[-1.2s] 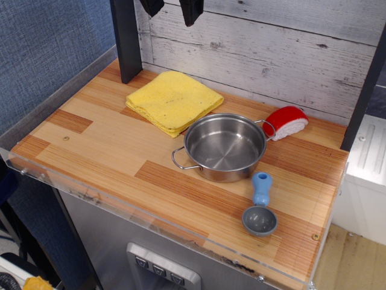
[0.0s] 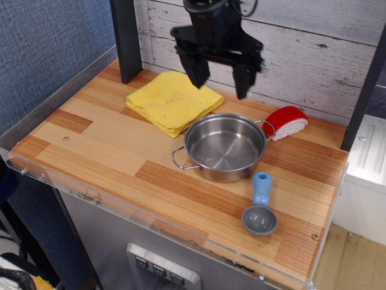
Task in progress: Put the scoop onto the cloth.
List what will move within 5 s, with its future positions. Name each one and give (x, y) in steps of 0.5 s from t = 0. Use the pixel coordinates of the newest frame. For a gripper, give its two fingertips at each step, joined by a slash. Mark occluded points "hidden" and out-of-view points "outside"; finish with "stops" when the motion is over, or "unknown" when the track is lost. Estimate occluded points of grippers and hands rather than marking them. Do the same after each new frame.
gray scoop with blue handle: (260, 207) (260, 207) (260, 207) (260, 207) (255, 209) (249, 212) (267, 195) (256, 141) (216, 75) (178, 57) (159, 70)
black robot gripper: (198, 88)/(241, 98) (225, 136)/(281, 148) (241, 179)/(299, 190) (237, 206)/(290, 217) (235, 212)/(277, 221) (237, 215)/(265, 220) (258, 199)/(283, 207) (249, 145)/(272, 154) (210, 80)/(231, 87) (172, 63)/(191, 68) (153, 76)/(169, 80)

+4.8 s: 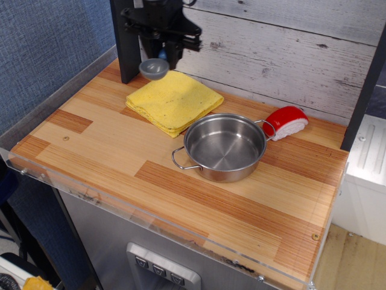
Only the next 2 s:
gray scoop with blue handle: (160, 59) (157, 84) (157, 98) stops
black robot gripper: (154, 65)/(171, 69) (151, 89)/(168, 94) (149, 103)/(167, 108) (139, 93)/(173, 100) (136, 57)/(173, 63)

